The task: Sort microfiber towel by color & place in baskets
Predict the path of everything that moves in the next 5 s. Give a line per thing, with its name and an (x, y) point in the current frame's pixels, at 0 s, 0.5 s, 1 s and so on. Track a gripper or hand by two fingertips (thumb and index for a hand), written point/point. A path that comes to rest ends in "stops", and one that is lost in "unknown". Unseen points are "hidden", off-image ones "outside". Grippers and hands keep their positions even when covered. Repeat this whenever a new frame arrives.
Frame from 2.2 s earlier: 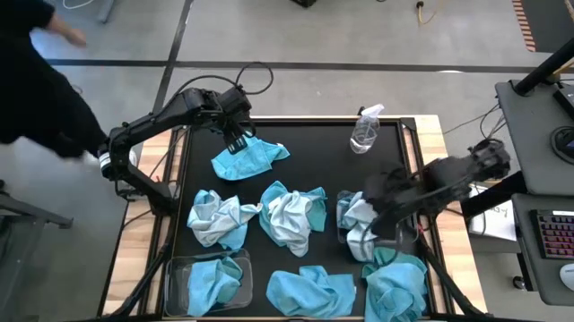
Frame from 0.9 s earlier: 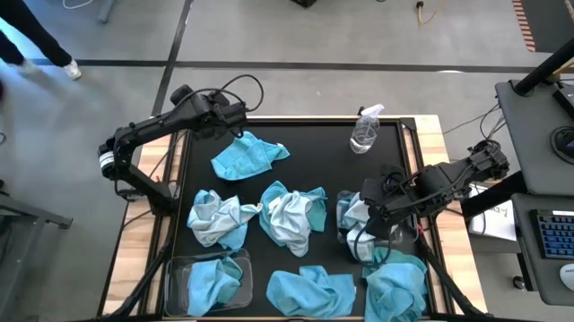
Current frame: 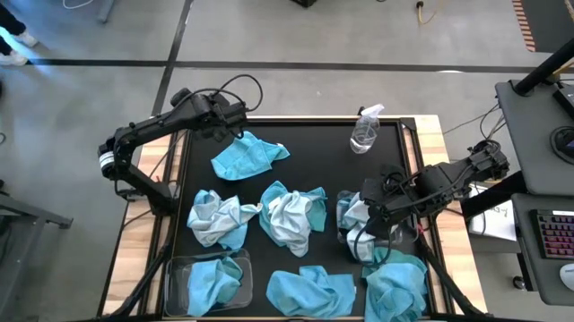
hand on the right: outside outside outside outside outside (46, 31)/(39, 38) (105, 43)/(98, 49) (207, 44)/(202, 50) (326, 31)/(319, 37) (470, 46)/(461, 50) outside
robot's left gripper: (196, 107)/(203, 114) (196, 109)/(204, 115) (196, 109)/(204, 115) (203, 106)/(209, 113) (217, 117)/(223, 124) (230, 126)/(236, 132) (231, 153)/(236, 158) (238, 159)/(242, 164) (239, 153)/(244, 158) (235, 162)/(239, 167) (230, 163)/(235, 168)

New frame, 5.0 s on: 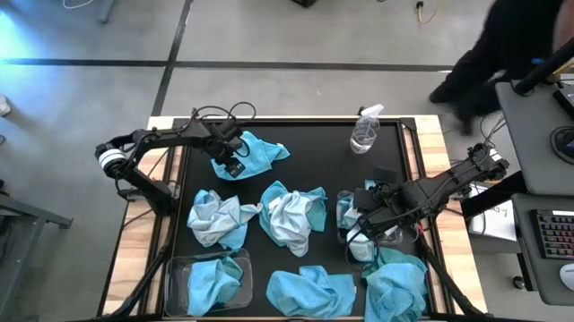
teal microfiber towel: (248, 157) (249, 157) (250, 157) (250, 157) (253, 154) (255, 151) (244, 174) (222, 214) (201, 254) (208, 261) (216, 273)
robot's left gripper: (230, 163)/(235, 168) (228, 166)/(233, 171) (228, 167)/(233, 172) (229, 167)/(233, 171) (236, 174)/(236, 174) (248, 148)/(249, 149) (240, 145)/(240, 145) (226, 194)/(226, 194) (196, 250)/(196, 250) (195, 260)/(195, 260) (207, 273)/(207, 273)

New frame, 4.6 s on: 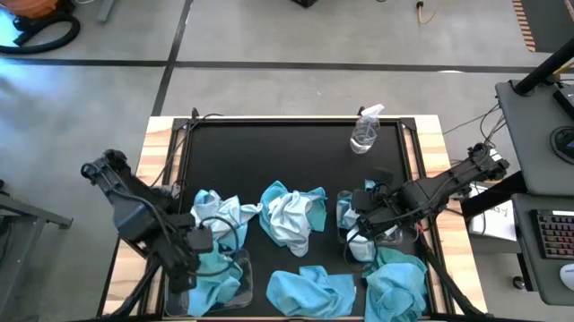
teal microfiber towel: (210, 263) (218, 276) stops
robot's left gripper: (199, 262)/(199, 263) (208, 273)/(208, 273) (210, 272)/(210, 272) (222, 286)/(223, 287) (213, 273)/(215, 281) (214, 239)/(216, 247) (213, 209)/(216, 216) (218, 188)/(222, 194) (214, 186)/(217, 193) (202, 204)/(206, 210) (203, 217)/(206, 223)

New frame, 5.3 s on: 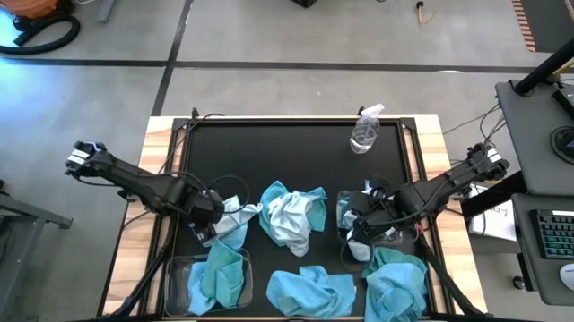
white microfiber towel: (222, 218) (222, 218) (222, 218) (232, 216) (244, 213) (260, 213) (285, 220) (286, 221) (286, 221) (291, 219) (311, 216)
robot's left gripper: (204, 221)/(207, 227) (204, 221)/(207, 227) (200, 220)/(203, 226) (208, 223)/(209, 223) (239, 185)/(239, 185) (275, 192)/(275, 192) (296, 199)/(296, 199) (300, 202)/(300, 202) (295, 203)/(295, 203) (285, 201)/(285, 205) (261, 194)/(263, 203)
robot's right gripper: (356, 209)/(356, 208) (356, 209)/(356, 209) (356, 209)/(356, 209) (356, 208)/(356, 208) (334, 216)/(334, 216) (308, 208)/(308, 208) (304, 204)/(306, 197) (299, 206)/(302, 192) (301, 198)/(301, 198) (302, 199)/(302, 199) (318, 197)/(318, 197)

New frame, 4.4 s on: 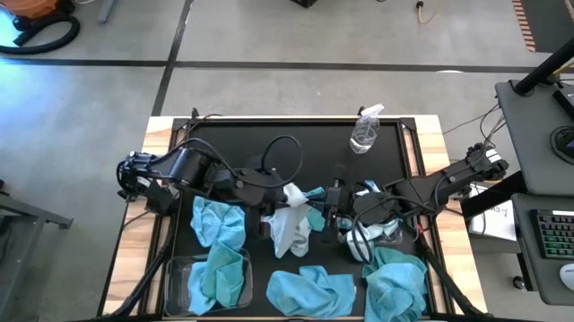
white microfiber towel: (287, 220) (307, 217) (328, 214) (341, 214) (353, 214) (364, 215) (369, 216) (369, 220) (369, 223) stops
robot's left gripper: (288, 202)/(288, 204) (262, 195)/(263, 204) (250, 183)/(251, 193) (246, 174)/(248, 183) stops
robot's right gripper: (302, 199)/(302, 199) (313, 199)/(313, 199) (353, 195)/(353, 195) (377, 208)/(377, 208) (369, 203)/(369, 203) (382, 196)/(382, 196) (389, 199)/(389, 199) (386, 210)/(386, 210) (390, 216)/(390, 216) (391, 217)/(391, 217) (381, 226)/(385, 219)

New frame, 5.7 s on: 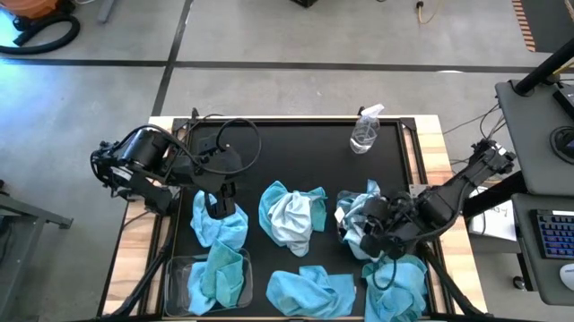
robot's right gripper: (354, 222)/(357, 214) (327, 229)/(329, 221) (309, 233)/(310, 225) (306, 229)/(307, 221) (304, 223)/(307, 216) (306, 220)/(309, 214) (300, 228)/(303, 218) (302, 221)/(306, 212) (301, 220)/(301, 219) (295, 218)/(295, 218) (290, 213)/(290, 213)

